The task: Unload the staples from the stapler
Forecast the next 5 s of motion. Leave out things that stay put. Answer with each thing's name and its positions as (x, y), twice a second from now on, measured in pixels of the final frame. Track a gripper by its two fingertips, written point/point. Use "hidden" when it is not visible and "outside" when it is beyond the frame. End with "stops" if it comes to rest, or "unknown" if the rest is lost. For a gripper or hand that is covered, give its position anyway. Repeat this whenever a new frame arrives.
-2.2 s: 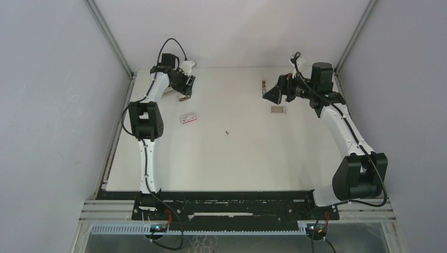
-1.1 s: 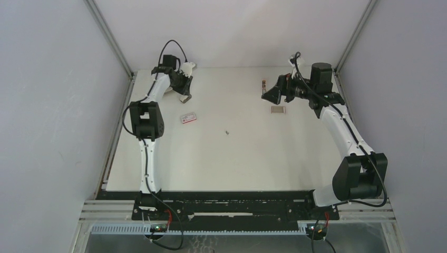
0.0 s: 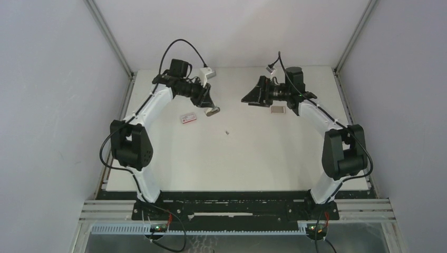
small beige stapler: (212, 110) (219, 122) (208, 122) (196, 127) stops
robot's left gripper: (212, 103)/(214, 105) (218, 115)/(220, 118) (207, 115)/(209, 117) (192, 122)/(194, 124) stops
robot's right gripper: (242, 100)/(248, 103) (233, 115)/(237, 119) (234, 117)/(240, 117) (227, 131)/(234, 128) (226, 132)/(231, 128) (226, 135)/(230, 131) (226, 134)/(230, 131) (227, 134)/(229, 132) (227, 134)/(229, 133) (228, 133)/(229, 132) (229, 130)/(230, 130)

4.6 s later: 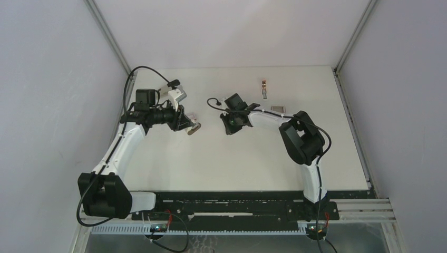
small beige stapler: (193, 127) (193, 127) (194, 128) (194, 128) (194, 128) (196, 128) (201, 128) (207, 129) (212, 130) stops
robot's left gripper: (191, 121)/(193, 124) (191, 121)/(193, 124) (192, 122)/(194, 124) (192, 122)/(194, 124) (192, 122)/(194, 124) (192, 122)/(194, 124) (196, 122)/(198, 124) (210, 124)/(211, 127) stops
robot's right gripper: (228, 133)/(229, 132) (229, 130)/(230, 129) (226, 133)/(227, 133) (224, 136)/(225, 136) (225, 135)/(226, 135) (224, 132)/(230, 132) (227, 124)/(233, 124) (219, 126)/(222, 127) (216, 126)/(218, 127) stops

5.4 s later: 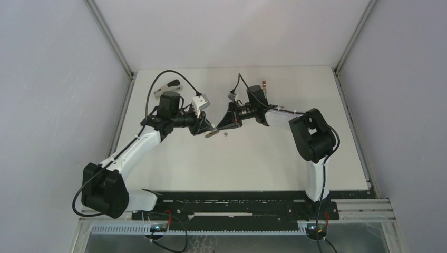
small beige stapler: (211, 131) (214, 130) (218, 128) (220, 127) (221, 126) (223, 126) (224, 125) (224, 124) (222, 125) (221, 126) (218, 122)
robot's left gripper: (212, 125)/(213, 128) (212, 124)/(213, 127) (209, 123)/(211, 126) (208, 124)/(210, 126) (207, 122)/(211, 126) (206, 118)/(217, 130) (210, 111)/(219, 119) (218, 115)/(223, 119) (220, 120)/(224, 123) (221, 124)/(223, 125) (222, 125)/(223, 125)
robot's right gripper: (217, 129)/(217, 129) (220, 126)/(221, 126) (225, 124)/(225, 124) (227, 122)/(228, 122) (229, 120)/(229, 120) (232, 122)/(232, 122) (233, 118)/(233, 118) stops

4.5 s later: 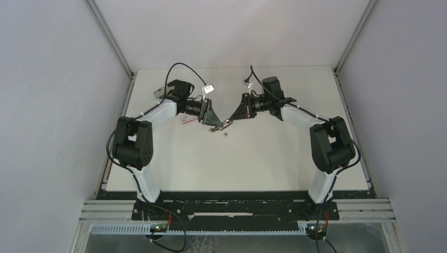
small beige stapler: (221, 126) (218, 122) (215, 119) (213, 116) hidden hidden hidden hidden (215, 114) (228, 125) (228, 129)
robot's left gripper: (221, 124)/(223, 125) (222, 125)/(223, 125) (222, 124)/(223, 125) (208, 111)/(211, 112) (208, 108)/(211, 110) (215, 114)/(218, 117) (217, 116)/(218, 119) (209, 113)/(212, 116) (213, 112)/(215, 114) (230, 124)/(231, 125) (230, 128)/(231, 129)
robot's right gripper: (230, 119)/(230, 119) (230, 119)/(230, 119) (231, 115)/(234, 114) (243, 107)/(248, 108) (245, 107)/(250, 108) (249, 104)/(255, 105) (268, 94)/(274, 96) (268, 94)/(274, 97) (254, 101)/(260, 101) (249, 106)/(253, 103) (242, 119)/(245, 117)

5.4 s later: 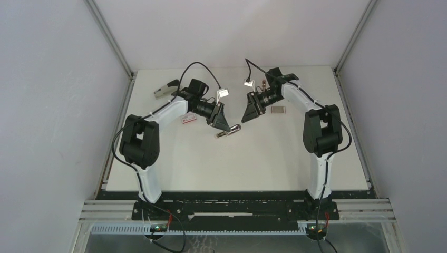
small beige stapler: (228, 131) (230, 135) (229, 135) (228, 136) (228, 135) (229, 131) (237, 118) (247, 113) (252, 111) stops
robot's left gripper: (229, 130)/(231, 131) (231, 133)/(232, 134) (231, 133)/(232, 135) (230, 134)/(231, 135) (229, 132)/(232, 136) (217, 119)/(222, 124) (182, 107)/(193, 111) (176, 112)/(188, 116) stops
robot's right gripper: (242, 122)/(243, 120) (240, 128)/(241, 127) (240, 130)/(241, 130) (239, 132)/(240, 132) (239, 131)/(239, 131) (240, 128)/(240, 128) (246, 117)/(246, 117) (259, 116)/(259, 116) stops

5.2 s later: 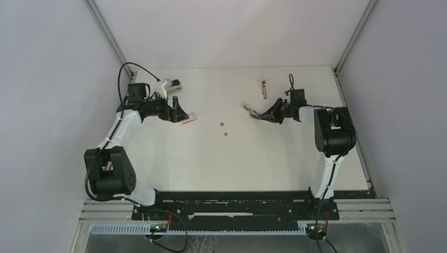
robot's right gripper: (261, 117)/(262, 117) (262, 119)/(263, 121) (263, 117)/(265, 120) (255, 116)/(263, 116) (256, 115)/(266, 110) (252, 115)/(261, 110) (252, 116)/(261, 111) (253, 117)/(259, 113) (252, 116)/(258, 113) (253, 116)/(257, 113) (253, 111)/(258, 109)

